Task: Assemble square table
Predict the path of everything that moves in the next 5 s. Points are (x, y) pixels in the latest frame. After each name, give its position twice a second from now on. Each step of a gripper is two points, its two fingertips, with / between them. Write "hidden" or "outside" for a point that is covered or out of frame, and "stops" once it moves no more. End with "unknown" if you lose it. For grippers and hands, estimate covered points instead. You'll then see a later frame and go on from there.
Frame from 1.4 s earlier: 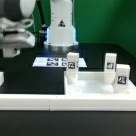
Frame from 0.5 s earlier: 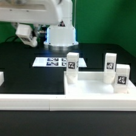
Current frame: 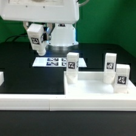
white table leg: (38, 39) (47, 45) (57, 50) (66, 56) (72, 66) (76, 71) (77, 74) (77, 76) stops
gripper: (35, 40)/(45, 41) (49, 45)/(61, 46) (55, 49)/(66, 51) (62, 54)/(73, 55) (68, 63)/(80, 65) (72, 69)/(84, 71) (73, 76)/(85, 77) (68, 75)/(88, 78) (65, 75)/(91, 78) (63, 71)/(90, 75) (60, 63)/(87, 65)

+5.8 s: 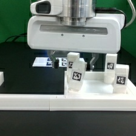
gripper: (59, 68)/(86, 70) (67, 68)/(79, 70) (66, 69)/(75, 72) (70, 69)/(74, 73) (69, 68)/(73, 74) (69, 68)/(88, 76) (65, 68)/(92, 72) (62, 69)/(89, 71) (70, 69)/(81, 71) (69, 70)/(78, 73) (74, 69)/(76, 73)

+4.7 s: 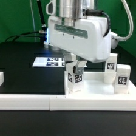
gripper: (70, 69)/(77, 73) (78, 70)/(77, 73) (79, 69)/(76, 76) (78, 70)/(90, 77) (67, 72)/(89, 77) (68, 73)/(88, 76) (73, 73)/(82, 76) (75, 73)/(77, 76) (82, 74)/(76, 77) (78, 72)/(82, 77) (71, 73)/(87, 77)

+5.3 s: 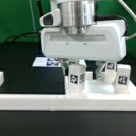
gripper: (70, 76)/(94, 78) (73, 76)/(82, 78) (73, 76)/(75, 79) (78, 76)/(73, 80) (81, 76)/(74, 80) (81, 73)/(84, 81) (71, 73)/(90, 79) (69, 74)/(88, 78) (75, 74)/(82, 77) (77, 75)/(80, 79) (81, 75)/(77, 79)

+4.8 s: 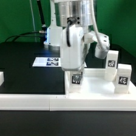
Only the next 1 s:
gripper: (80, 75)/(78, 79) (80, 74)/(75, 79) (83, 72)/(74, 80)

